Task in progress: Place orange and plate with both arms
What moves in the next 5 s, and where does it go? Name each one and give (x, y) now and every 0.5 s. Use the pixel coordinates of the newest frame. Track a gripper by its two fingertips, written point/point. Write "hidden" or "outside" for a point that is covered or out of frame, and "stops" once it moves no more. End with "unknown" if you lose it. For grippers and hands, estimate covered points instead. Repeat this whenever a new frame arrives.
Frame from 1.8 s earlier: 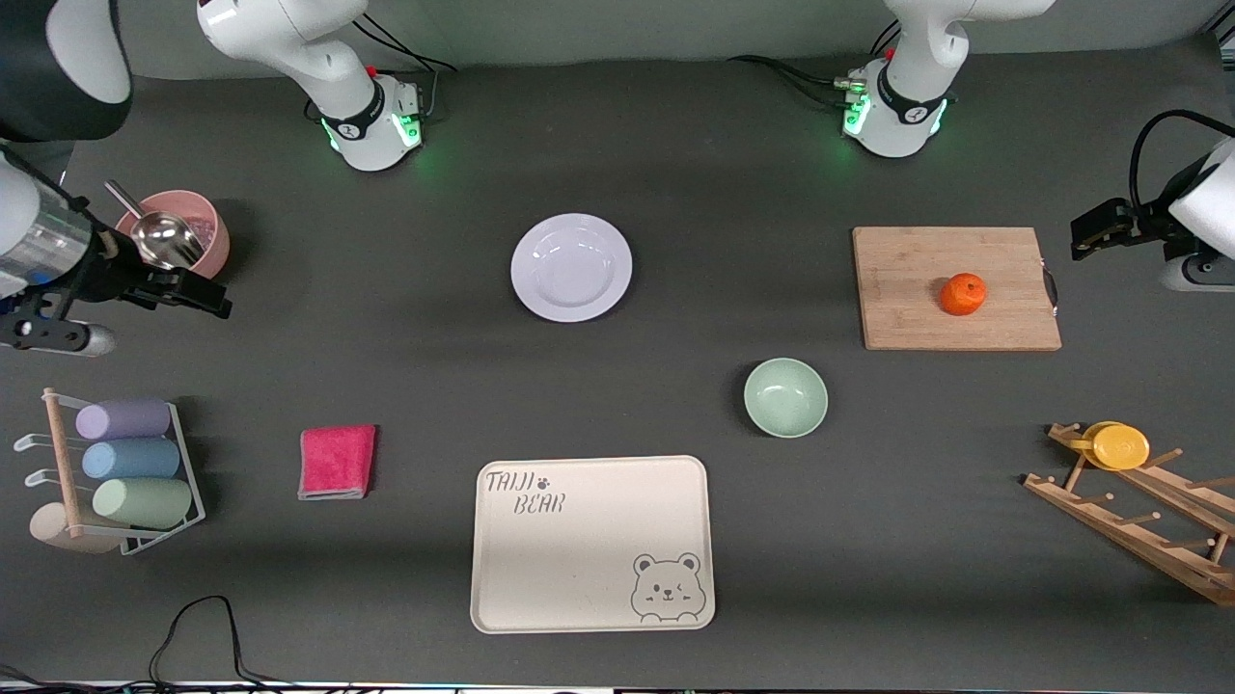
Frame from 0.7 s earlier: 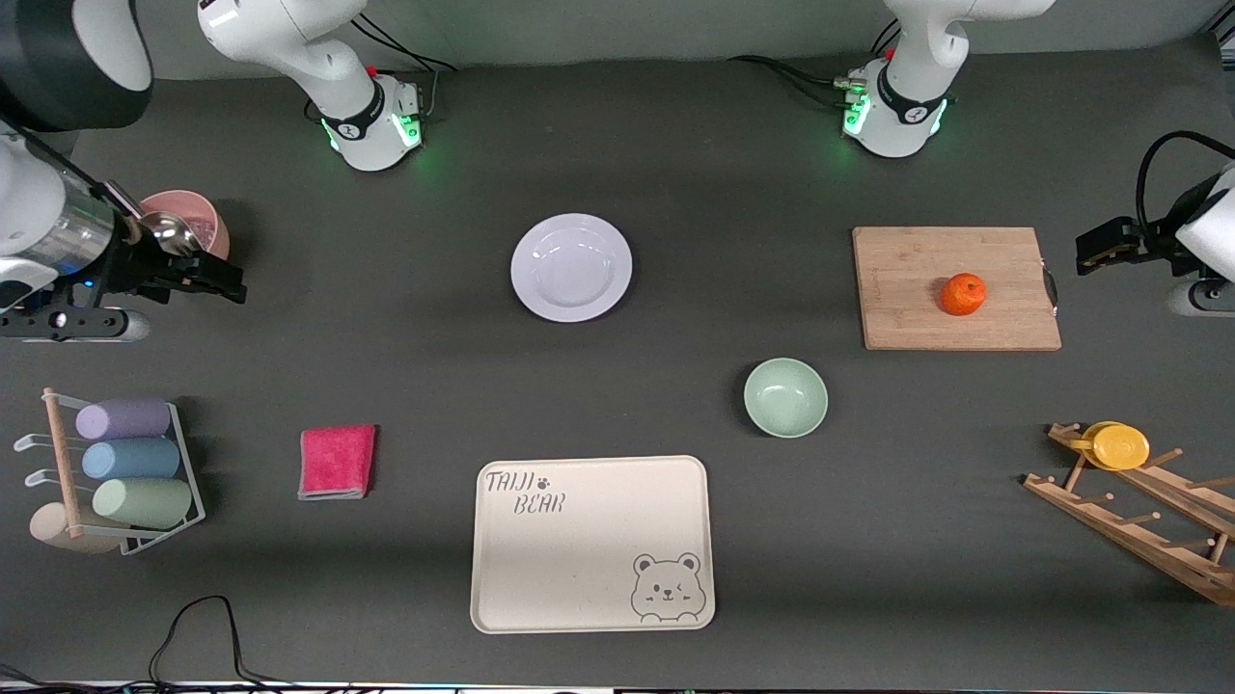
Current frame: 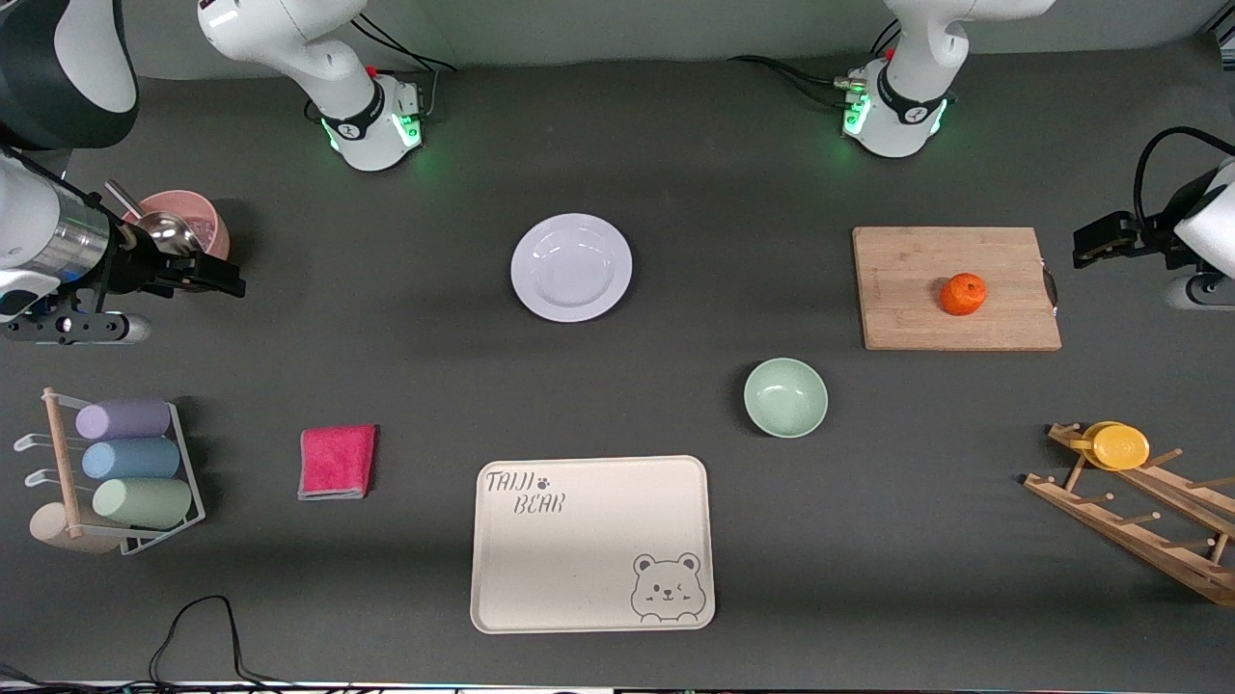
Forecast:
orange: (963, 293) (963, 293) (963, 293) (963, 293) (963, 293) (963, 293) (965, 291) (1016, 255) (1067, 219) (919, 204) (698, 204)
robot's left gripper: (1080, 259)/(1165, 260) (1075, 250)/(1158, 251) (1050, 211)/(1121, 210) (1008, 219)/(1069, 217) (951, 276)/(1004, 276) (941, 286)/(993, 287) (946, 290)/(981, 290) (975, 279)/(1012, 279) (1056, 219)/(1112, 220) (923, 188)/(977, 185) (663, 200)/(706, 191)
robot's right gripper: (175, 291)/(241, 290) (176, 295)/(242, 294) (178, 300)/(244, 299) (184, 311)/(250, 311) (184, 314)/(250, 314) (184, 314)/(249, 314) (181, 313)/(247, 314) (178, 314)/(244, 315) (157, 321)/(224, 325) stops

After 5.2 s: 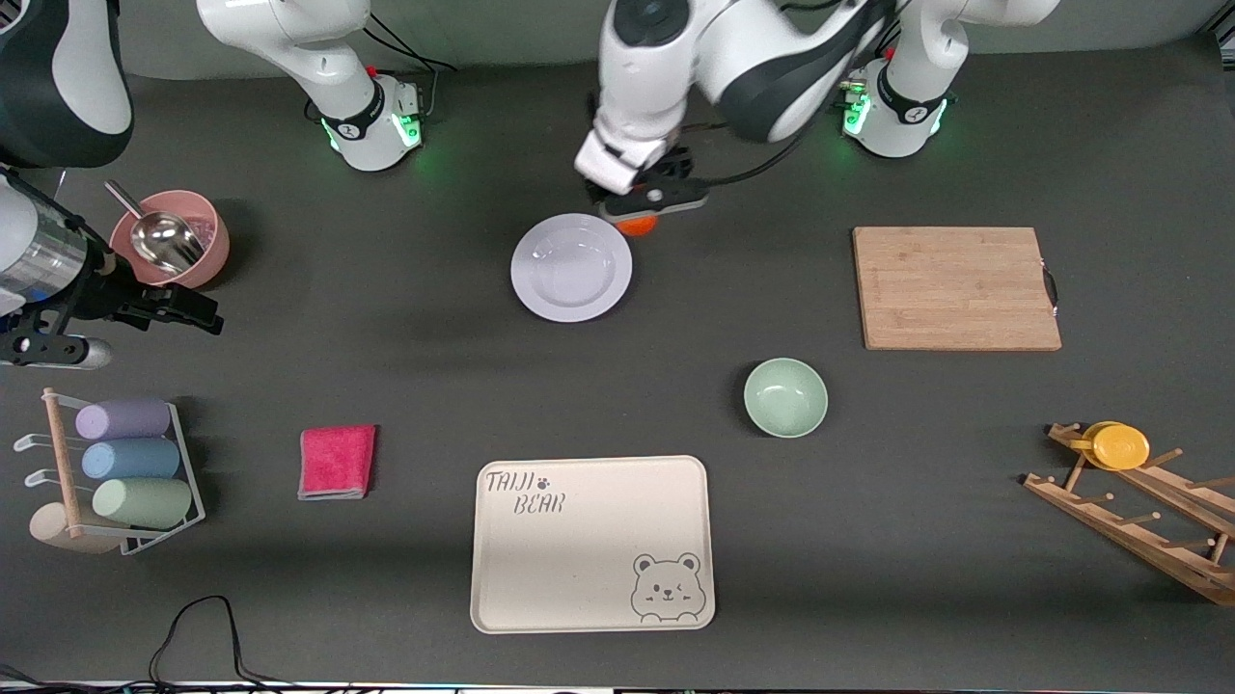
orange: (635, 208) (582, 235) (571, 256) (571, 256) hidden (571, 256) stops
robot's left gripper: (614, 207)/(655, 199) (556, 232)/(590, 225) (554, 252)/(586, 246) (550, 253)/(584, 246) (539, 268)/(588, 258) (643, 313)/(703, 300) (861, 341)/(935, 330) (1028, 315)/(1105, 301) (1052, 271)/(1136, 256) (1009, 261)/(1088, 252) (1014, 262)/(1093, 260)
robot's right gripper: (152, 324)/(218, 327) (149, 326)/(215, 330) (170, 324)/(234, 330) (210, 322)/(265, 327) (242, 320)/(292, 325) (282, 324)/(321, 327) (314, 321)/(340, 318) (360, 310)/(378, 299) (398, 306)/(414, 290) (445, 311)/(458, 290) (464, 302)/(481, 280)

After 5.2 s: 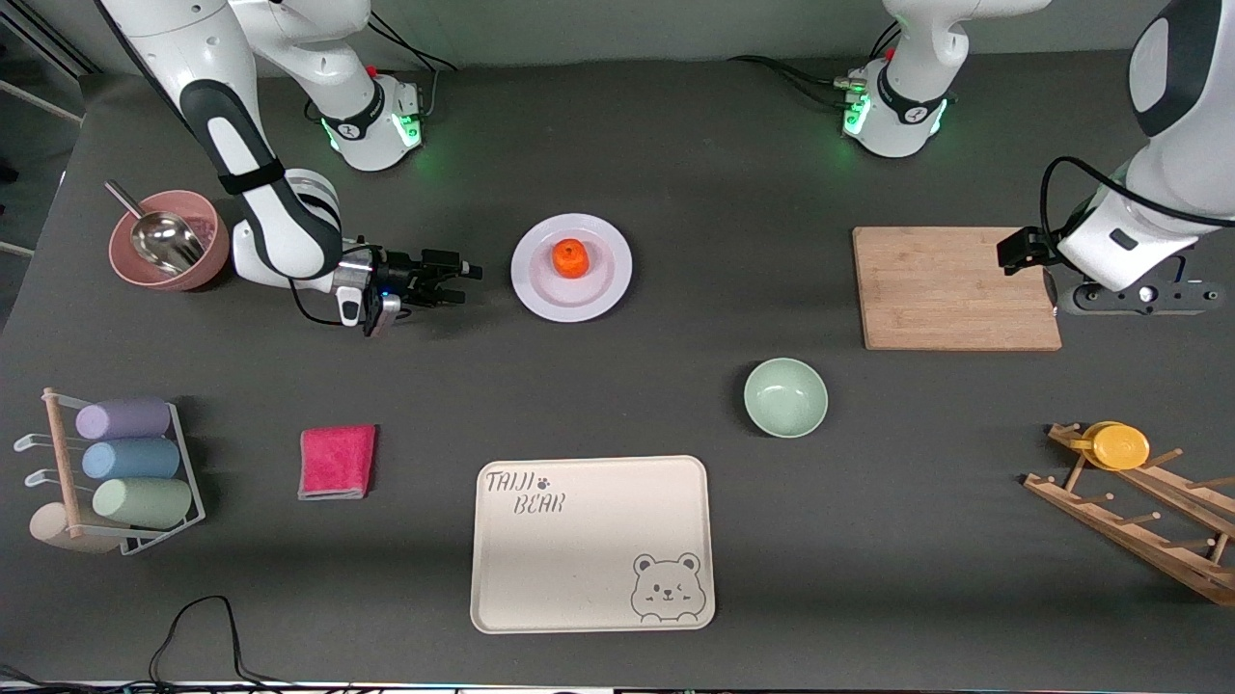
orange: (571, 256) (571, 256) (571, 256) (571, 256) (577, 266) (587, 282) (602, 321) (583, 412) (561, 506) (552, 576) (574, 572)
lavender plate: (571, 266) (571, 266) (571, 266) (571, 266) (576, 274) (582, 289) (595, 327) (573, 417) (550, 510) (542, 578) (564, 574)
robot's right gripper: (466, 296)/(482, 274) (495, 291)/(511, 269) (505, 289)/(521, 267) (518, 285)/(533, 266) (539, 275)/(542, 272) (540, 291)/(542, 289) (548, 328)/(549, 327) (511, 410)/(512, 409) (492, 506)/(493, 507) (488, 565)/(489, 566) (517, 560)/(519, 561)

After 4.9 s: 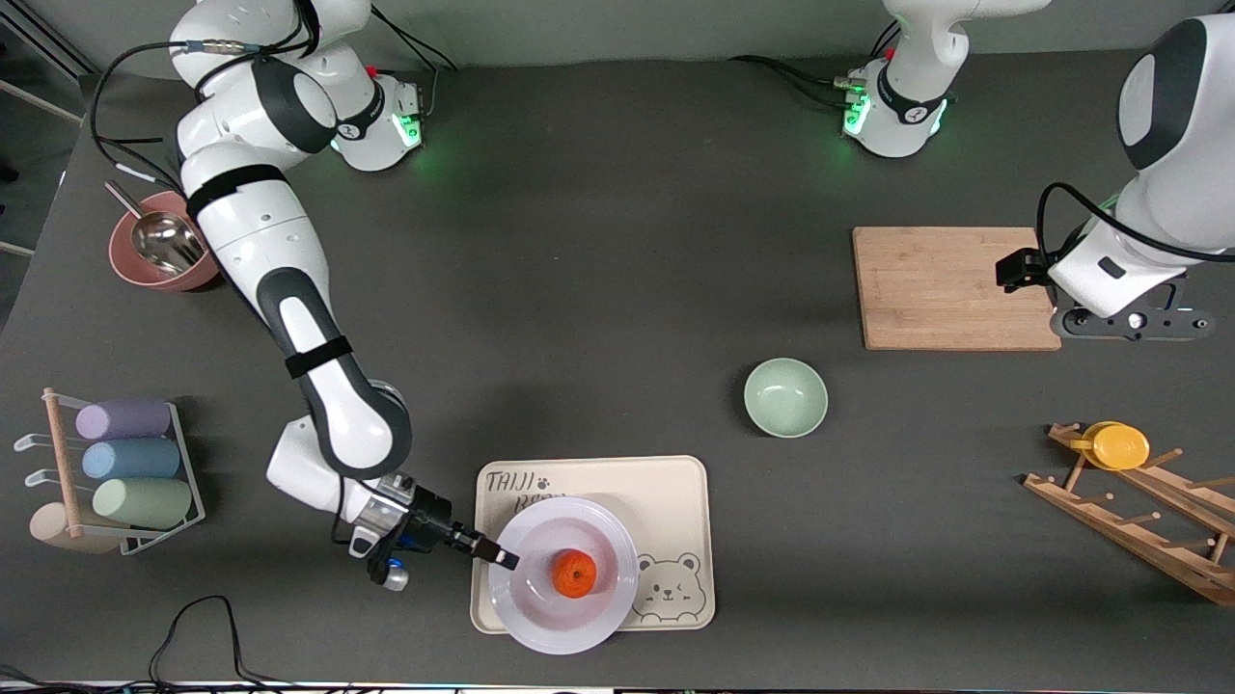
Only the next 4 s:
robot's left gripper: (1011, 285)/(1090, 285) (1010, 285)/(1089, 286) (1010, 285)/(1089, 286) (1010, 285)/(1089, 286) (1010, 285)/(1089, 286) (1011, 286)/(1089, 287) (1048, 235)/(1134, 233) (1065, 216)/(1148, 212) (1063, 216)/(1145, 213)
robot's right gripper: (514, 562)/(515, 563) (521, 558)/(523, 559) (516, 556)/(525, 561) (490, 559)/(519, 567) (449, 550)/(490, 557) (343, 512)/(395, 515) (200, 413)/(260, 419) (105, 293)/(176, 301) (66, 267)/(142, 277)

